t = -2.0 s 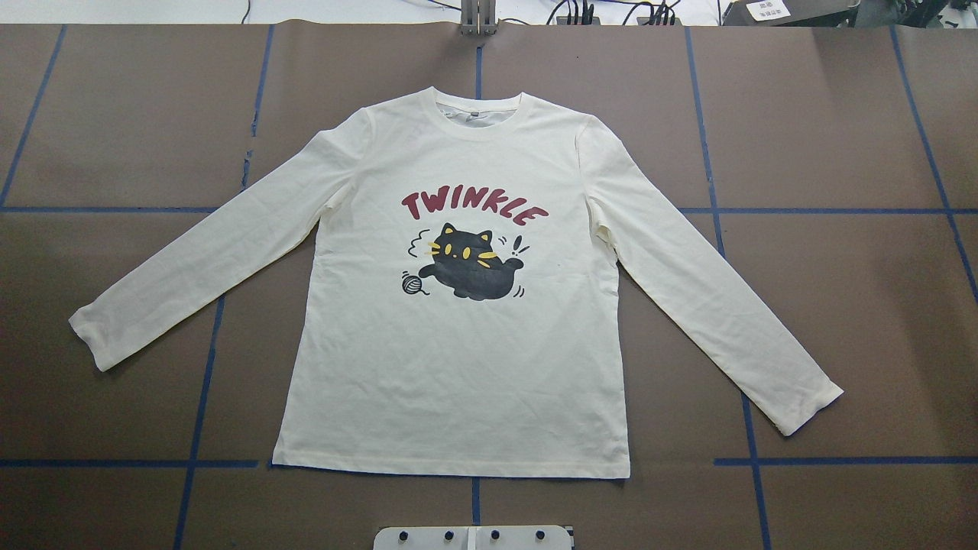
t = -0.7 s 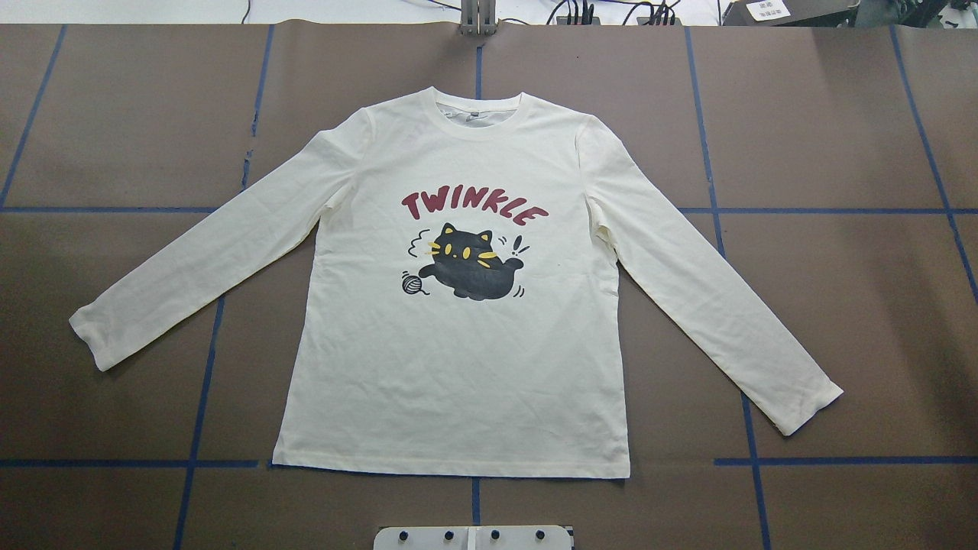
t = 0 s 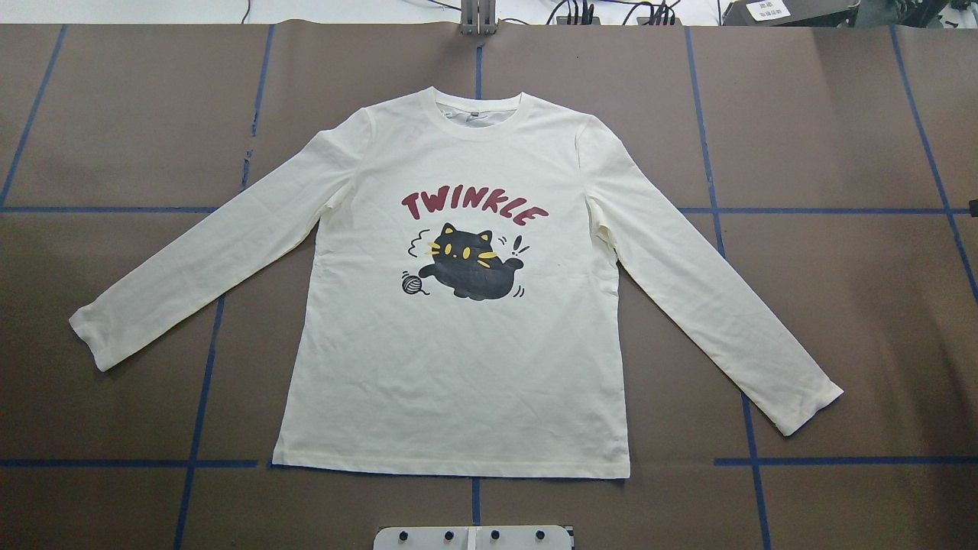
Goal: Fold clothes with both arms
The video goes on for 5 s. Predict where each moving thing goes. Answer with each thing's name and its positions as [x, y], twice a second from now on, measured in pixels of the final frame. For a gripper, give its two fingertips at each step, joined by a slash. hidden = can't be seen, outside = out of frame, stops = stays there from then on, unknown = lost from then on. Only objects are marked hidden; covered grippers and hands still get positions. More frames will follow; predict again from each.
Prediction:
white long-sleeve cat shirt: [466, 283] [466, 283] [466, 283] [466, 283] [466, 283] [466, 283] [466, 283] [462, 282] [459, 281] [445, 280] [435, 280]
robot's right gripper: [970, 211]/outside [885, 286]/[931, 291] [852, 335]/[889, 340] [830, 362]/[865, 366] [816, 383]/[850, 387] [814, 387]/[848, 391] [816, 387]/[839, 390] [819, 380]/[820, 380] [756, 304]/[757, 304] [630, 174]/[631, 174] [499, 84]/[500, 84]

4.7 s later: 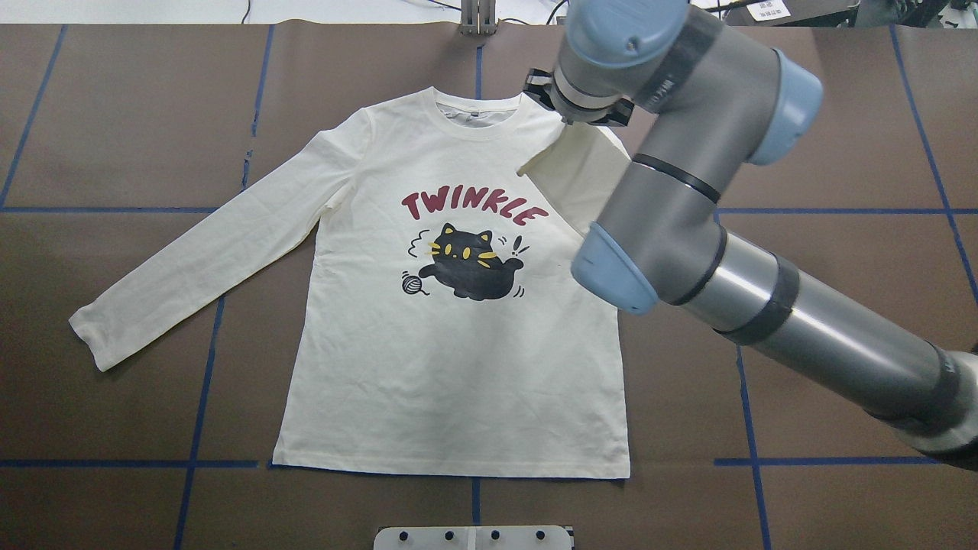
robot's left gripper: outside outside outside outside outside outside/[12, 166] [67, 215]/[106, 253] [76, 284]/[112, 323] [77, 325]/[110, 368] [87, 337]/[114, 374] [104, 336]/[105, 338]
robot's right gripper: [567, 118]/[568, 118] [440, 103]/[441, 103] [354, 142]/[355, 142] [314, 125]/[348, 139] [338, 65]/[400, 89] [480, 48]/[545, 59] [684, 99]/[750, 91] [850, 192]/[915, 173] [940, 239]/outside [949, 248]/outside [950, 247]/outside

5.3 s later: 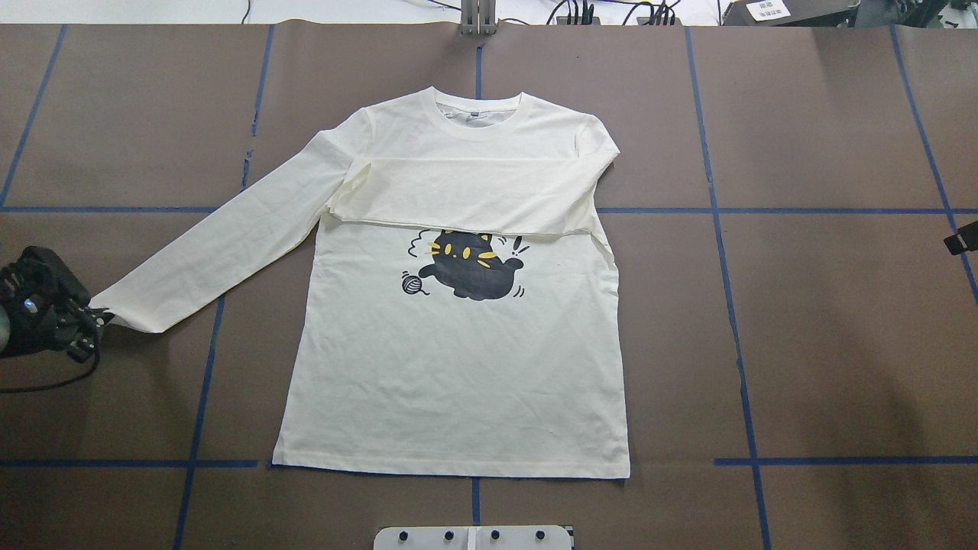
white long-sleeve cat shirt: [431, 283] [443, 283] [455, 283] [462, 284] stops
robot's left gripper: [109, 314]/[110, 315] [156, 220]/[157, 221] [278, 104]/[280, 105] [444, 55]/[445, 55] [530, 173]/[531, 174] [551, 184]/[579, 196] [534, 164]/[591, 184] [413, 97]/[465, 126] [273, 31]/[321, 70] [188, 10]/[231, 55] [176, 17]/[218, 60]
robot's right gripper: [951, 247]/outside [954, 243]/outside [954, 238]/outside [956, 236]/outside [959, 234]/outside [956, 230]/outside [921, 189]/outside [802, 141]/[864, 130] [640, 139]/[700, 134] [535, 145]/[587, 145] [496, 176]/[534, 179]

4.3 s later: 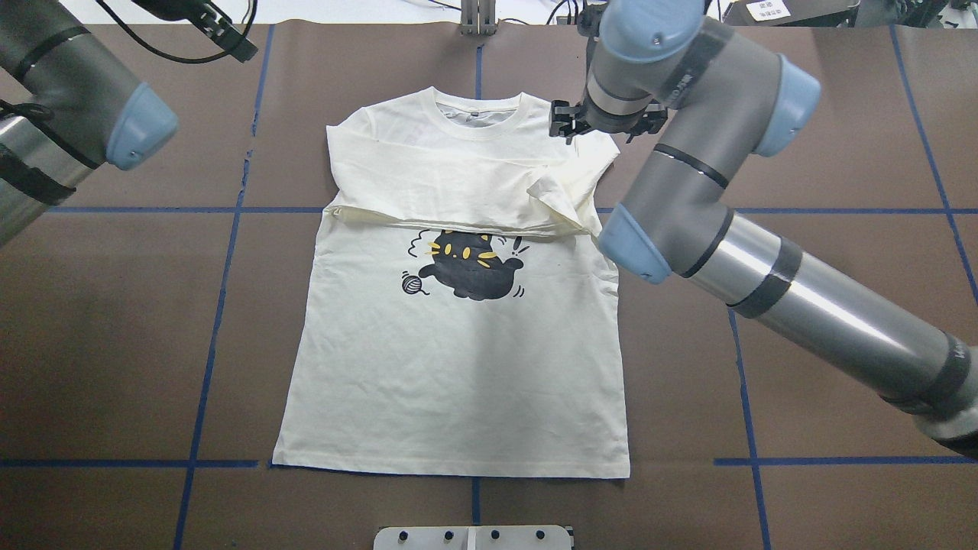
robot's left gripper: [208, 10]/[252, 54] [178, 16]/[219, 59] [175, 19]/[218, 61] [176, 22]/[221, 62] [181, 19]/[228, 57] [177, 23]/[224, 61] [179, 49]/[227, 83] [214, 158]/[266, 179] [243, 287]/[297, 296] [279, 403]/[324, 399] [275, 440]/[304, 436]
robot's right gripper: [566, 140]/[622, 138] [498, 165]/[539, 168] [505, 187]/[539, 186] [544, 186]/[549, 185] [592, 166]/[593, 165] [598, 157]/[606, 153] [551, 155]/[598, 145] [558, 240]/[617, 246] [569, 373]/[628, 391] [598, 432]/[652, 453] [607, 441]/[661, 462]

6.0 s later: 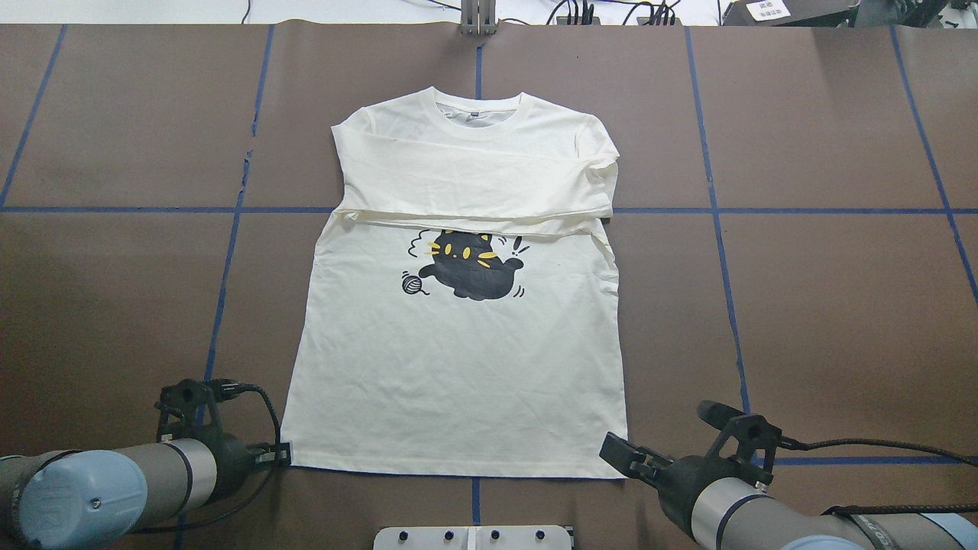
robot's left gripper: [268, 450]/[291, 447] [270, 451]/[292, 448] [278, 452]/[286, 451] [283, 452]/[284, 452] [288, 451]/[289, 451] [289, 452]/[290, 452] [289, 452]/[289, 452] [289, 452]/[290, 452] [289, 452]/[289, 452] [289, 452]/[290, 451] [284, 470]/[284, 470]
robot's right gripper: [608, 440]/[663, 462] [609, 440]/[664, 461] [609, 439]/[665, 461] [610, 440]/[664, 462] [619, 446]/[654, 461] [610, 452]/[643, 466] [617, 457]/[640, 466] [620, 460]/[636, 466] [620, 466]/[635, 472] [624, 469]/[625, 469] [642, 444]/[642, 445]

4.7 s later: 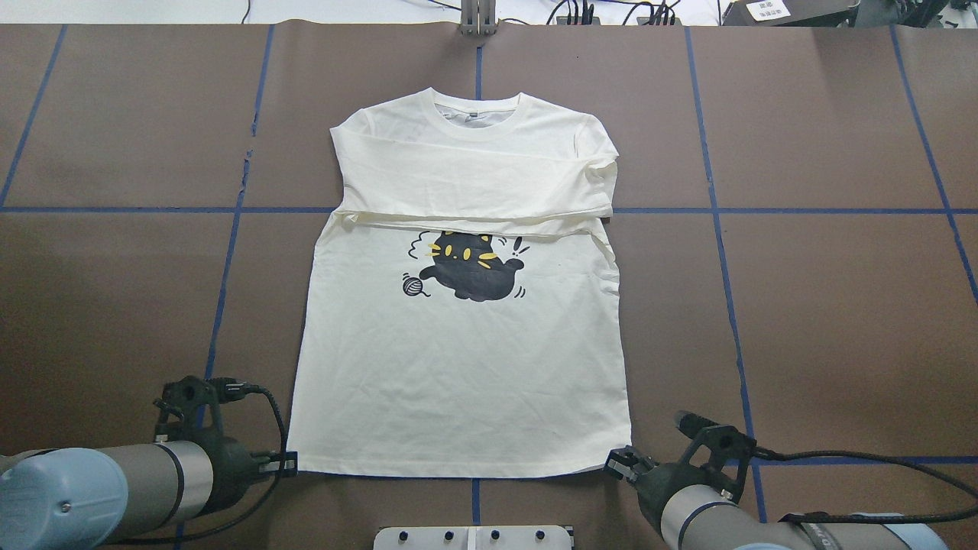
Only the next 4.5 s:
white long-sleeve cat shirt: [465, 290] [467, 317] [474, 339] [470, 295] [469, 280] [467, 264] stops
robot's left gripper: [289, 456]/[290, 456] [276, 477]/[277, 477] [275, 448]/[276, 448] [290, 303]/[291, 303] [287, 197]/[288, 197] [308, 179]/[308, 179] [311, 197]/[311, 197] [317, 204]/[318, 204] [312, 200]/[323, 203] [271, 228]/[322, 243]
robot's right gripper: [627, 455]/[627, 455] [673, 452]/[674, 452] [701, 435]/[702, 435] [663, 308]/[663, 308] [637, 211]/[638, 211] [610, 182]/[611, 182] [601, 187]/[601, 187] [605, 188]/[605, 188] [608, 171]/[624, 176] [618, 159]/[671, 169]

